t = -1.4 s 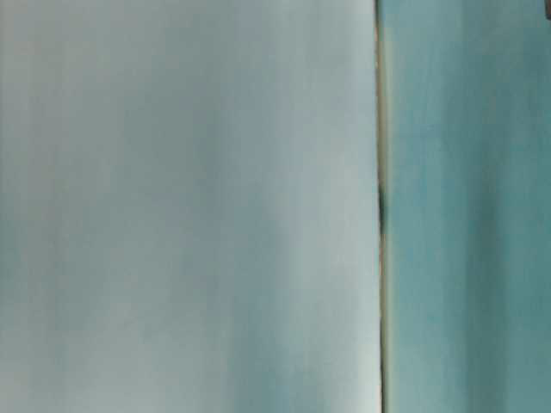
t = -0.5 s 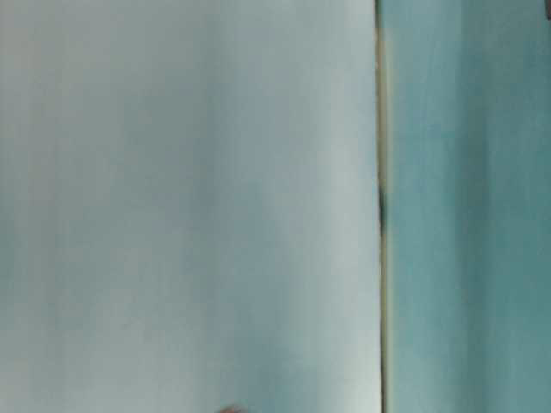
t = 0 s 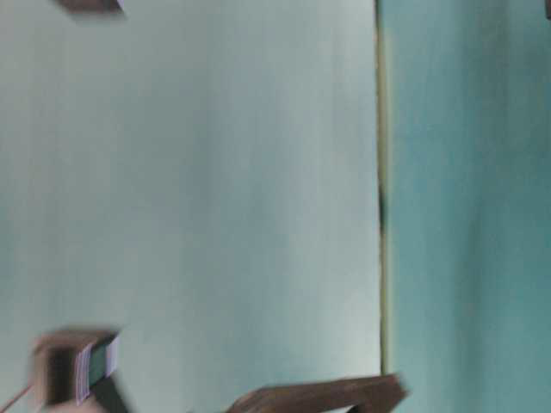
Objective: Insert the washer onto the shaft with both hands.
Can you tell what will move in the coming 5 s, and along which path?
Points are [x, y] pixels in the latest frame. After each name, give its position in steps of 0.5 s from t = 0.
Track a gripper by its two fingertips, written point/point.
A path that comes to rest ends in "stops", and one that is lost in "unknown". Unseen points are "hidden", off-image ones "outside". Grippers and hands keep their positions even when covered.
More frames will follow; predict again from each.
left gripper: [403, 385]/[430, 411] [433, 370]/[470, 399] [463, 355]/[509, 385] [494, 341]/[548, 372] [516, 336]/[549, 363] [538, 339]/[549, 365] [549, 343]/[549, 370] stops
right gripper: outside outside outside [459, 18]/[474, 0] [493, 20]/[506, 0] [518, 16]/[530, 0] [532, 10]/[544, 0] [539, 10]/[549, 0] [548, 8]/[549, 0] [547, 9]/[549, 0] [545, 11]/[549, 0]

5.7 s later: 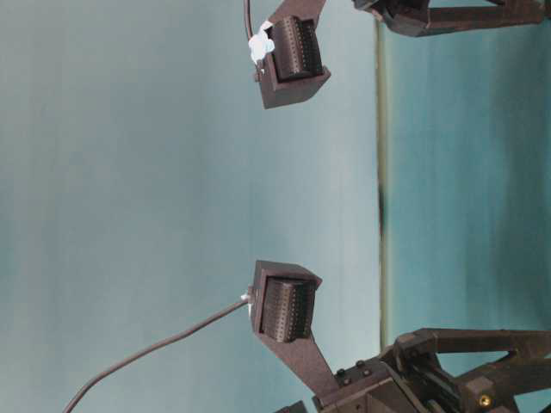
threaded metal shaft: [549, 9] [549, 9] [549, 15] [548, 39] [533, 48] [469, 74] [405, 100] [397, 113] [390, 126] [402, 129] [419, 121]
silver ring washer: hidden hidden hidden hidden hidden hidden [412, 300] [375, 273] [338, 246] [355, 230] [390, 220]
left gripper: [549, 339]/[549, 362] [549, 339]/[549, 360] [549, 336]/[549, 348] [549, 332]/[549, 339] [536, 329]/[537, 336] [470, 310]/[476, 316] [404, 290]/[415, 296] [366, 262]/[375, 267] [327, 234]/[335, 238] [345, 217]/[351, 221] [378, 206]/[385, 210]
right gripper: [545, 13]/[549, 0] [544, 16]/[549, 0] [545, 19]/[549, 2] [549, 22]/[549, 9] [536, 28]/[539, 16] [477, 53]/[485, 43] [419, 79]/[433, 70] [411, 95]/[424, 87] [402, 112]/[416, 104] [416, 116]/[429, 108] [434, 106]/[448, 99]

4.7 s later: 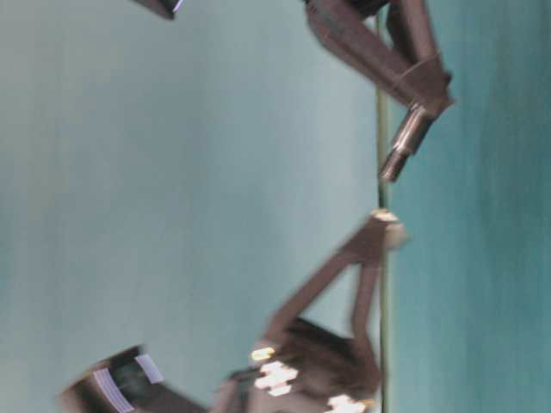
threaded metal shaft: [417, 126] [421, 118] [418, 119] [411, 129] [407, 137] [391, 142] [380, 145] [380, 148] [384, 162] [388, 169] [398, 164]
silver ring washer: [388, 229] [390, 215] [374, 199] [366, 191] [372, 192] [360, 177] [349, 163] [348, 152] [373, 166] [388, 172] [397, 173]
left gripper: [378, 216]/[385, 220] [379, 201]/[385, 204] [362, 185]/[368, 187] [355, 177]/[361, 178] [361, 179]/[367, 180] [348, 162]/[354, 163] [336, 148]/[341, 147] [338, 134]/[343, 132] [364, 148]/[369, 147] [379, 155]/[385, 155] [386, 156]/[393, 156]
right gripper: [431, 111]/[445, 103] [435, 104]/[449, 96] [432, 106]/[447, 98] [425, 118]/[440, 110] [419, 124]/[432, 119] [410, 136]/[423, 132] [407, 145]/[420, 140] [406, 156]/[419, 152] [403, 162]/[415, 158] [403, 164]/[416, 160] [414, 160]/[427, 155]

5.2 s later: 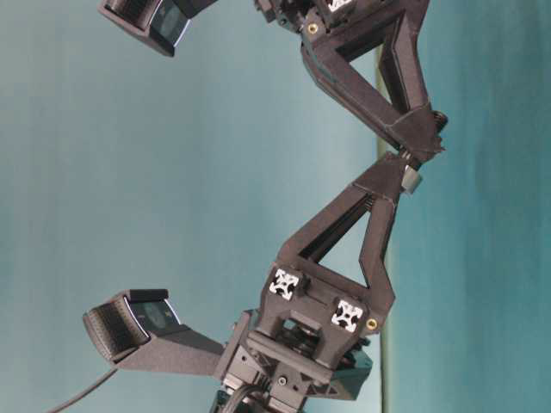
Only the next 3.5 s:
threaded metal shaft: [405, 160] [418, 150] [431, 140] [444, 131] stops
silver ring washer: [403, 174] [416, 160] [429, 146] [443, 132] stops
left gripper: [391, 157]/[399, 157] [386, 195]/[394, 195] [381, 232]/[389, 233] [375, 268]/[385, 271] [374, 270]/[385, 273] [374, 272]/[385, 275] [380, 275]/[391, 279] [381, 276]/[392, 279]
right gripper: [422, 157]/[435, 152] [434, 146]/[447, 140] [446, 134]/[459, 128] [458, 122]/[471, 115] stops

